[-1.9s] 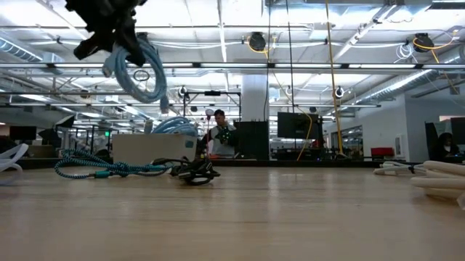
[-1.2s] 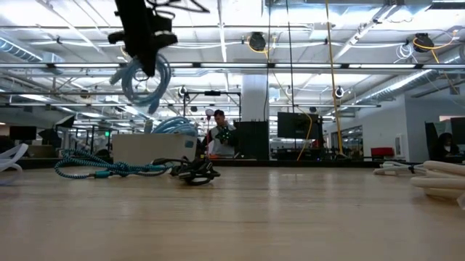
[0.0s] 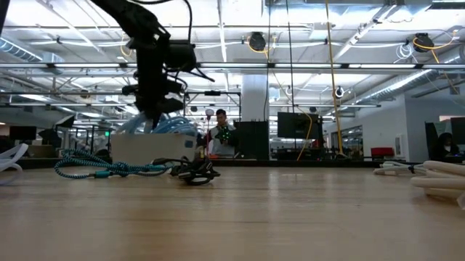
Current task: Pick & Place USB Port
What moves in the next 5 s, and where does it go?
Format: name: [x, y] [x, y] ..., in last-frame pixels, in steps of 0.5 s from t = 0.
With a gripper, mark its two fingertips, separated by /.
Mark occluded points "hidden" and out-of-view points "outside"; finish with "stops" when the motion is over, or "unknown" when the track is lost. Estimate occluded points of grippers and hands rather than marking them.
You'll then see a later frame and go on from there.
light blue coiled cable: [144, 134] [154, 134] [153, 135] stops
robot's left gripper: [153, 127]/[154, 127] [165, 122]/[169, 122] [154, 115]/[168, 116] [167, 42]/[174, 26] [108, 22]/[112, 2] [105, 17]/outside [103, 24]/[106, 3] [96, 112]/[100, 100] [112, 151]/[121, 141] [113, 164]/[116, 161] [116, 163]/[116, 163]
robot's right gripper: outside outside outside outside [238, 61]/[243, 75] [195, 23]/[194, 50] [191, 50]/[195, 65] outside/[220, 1] outside outside outside

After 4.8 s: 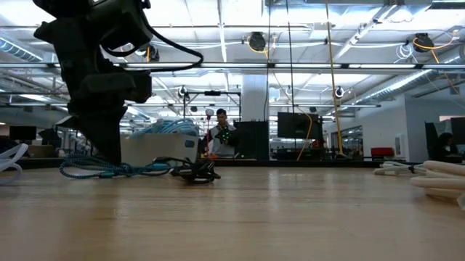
teal braided cable: [113, 167] [113, 167] [113, 167] [113, 167] [113, 167] [114, 162] [139, 106] [178, 17] hidden hidden hidden
robot's left gripper: [115, 164]/[116, 163] [115, 164]/[115, 164] [122, 140]/[122, 140] [93, 142]/[99, 135] [89, 165]/[95, 159] [88, 176]/[89, 175] [112, 129]/[112, 129] [174, 31]/[175, 31] [218, 11]/[218, 10] outside outside
robot's right gripper: outside outside outside outside outside outside outside outside/[244, 16] outside/[243, 10] outside/[243, 13] outside/[243, 8]

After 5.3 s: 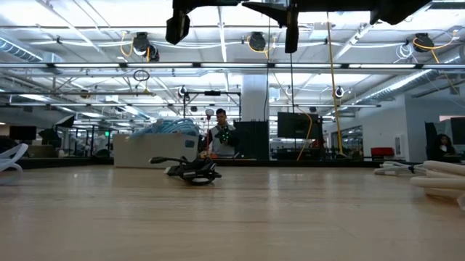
robot's left gripper: [237, 2]/[237, 1] [236, 6]/[236, 5] [230, 17]/outside [149, 54]/[160, 28] [134, 46]/[137, 28] [113, 48]/[107, 29] [93, 49]/[82, 32] [84, 46]/[72, 27] [71, 47]/[56, 28] [71, 46]/[57, 27] [65, 46]/[50, 28]
robot's right gripper: outside/[243, 2] outside outside outside [442, 3]/[445, 4] outside outside outside outside outside outside

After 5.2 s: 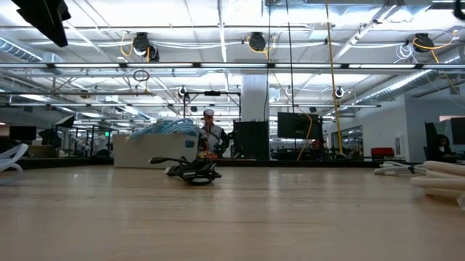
white bundled cable: [408, 169] [408, 169] [408, 169] [408, 169] [408, 169] [401, 166] [380, 136] [382, 33] hidden hidden hidden
robot's left gripper: [64, 47]/[50, 30] [64, 47]/[51, 29] [69, 49]/[66, 31] [91, 49]/[93, 30] [90, 59]/[89, 41] [89, 58]/[88, 40] [88, 58]/[87, 41] [80, 59]/[75, 43] [78, 62]/[69, 49] [77, 62]/[64, 50] [62, 61]/[44, 47]
robot's right gripper: outside [412, 38]/[426, 43] [434, 104]/[436, 100] [439, 146]/[444, 143] [410, 156]/[417, 154] [420, 182]/[428, 180] [380, 156]/[382, 156] [380, 28]/[382, 29] outside outside outside

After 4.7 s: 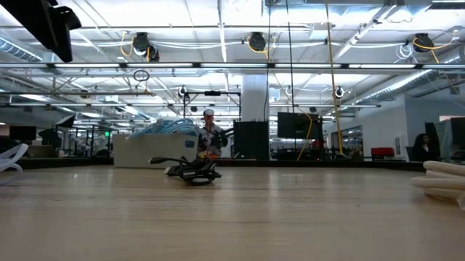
robot's left gripper: [70, 63]/[55, 51] [54, 59]/[36, 44] [47, 56]/[27, 40] [41, 56]/[21, 41] [46, 54]/[28, 38] outside [198, 102]/[185, 77] [298, 82]/[296, 80] [252, 14]/outside outside outside
robot's right gripper: outside outside outside outside [463, 24]/outside outside outside outside/[380, 3] [430, 24]/[435, 44] [440, 52]/[455, 74] outside

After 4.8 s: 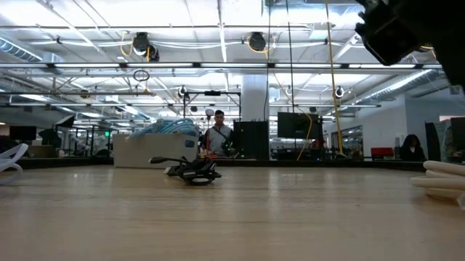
thick cream coiled cable: [450, 183] [449, 183] [449, 183] [448, 186] [416, 187] [325, 80] hidden hidden hidden hidden hidden
robot's right gripper: [462, 71]/outside outside [454, 161]/outside [424, 158]/[449, 171] [444, 218]/[449, 221] [237, 30]/[237, 31] outside outside outside outside outside

